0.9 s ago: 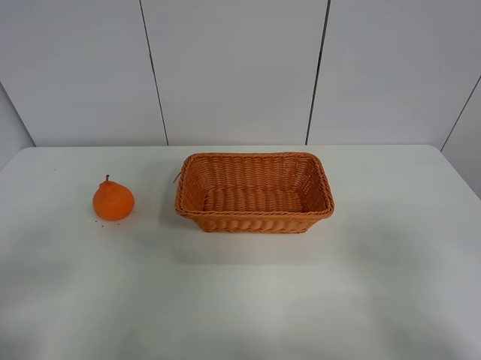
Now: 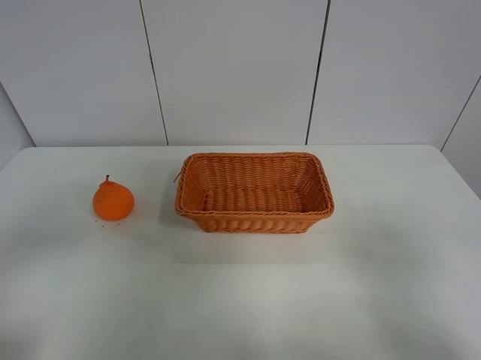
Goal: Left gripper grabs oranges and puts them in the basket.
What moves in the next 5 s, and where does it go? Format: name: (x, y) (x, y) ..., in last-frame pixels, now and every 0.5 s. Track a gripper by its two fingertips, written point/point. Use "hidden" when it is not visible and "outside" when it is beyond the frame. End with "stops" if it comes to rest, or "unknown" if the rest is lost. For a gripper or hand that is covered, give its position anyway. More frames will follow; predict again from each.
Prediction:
orange with stem: (113, 201) (113, 201) (113, 201) (113, 201) (109, 202) (106, 202) (93, 151) (125, 123) (198, 157) (247, 184) (247, 192)
black left gripper: outside outside outside (89, 178)/(125, 178) (91, 185)/(116, 189) (92, 192)/(107, 199) (79, 142)/(94, 148) (109, 114)/(126, 120) (185, 147)/(199, 155) (232, 166)/(249, 175) (224, 155)/(253, 165)

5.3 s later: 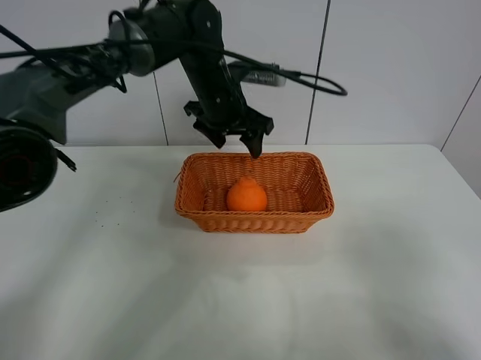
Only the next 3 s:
black left gripper: (219, 148)/(256, 158) (164, 121)/(202, 126) (81, 117)/(118, 115) outside outside outside outside

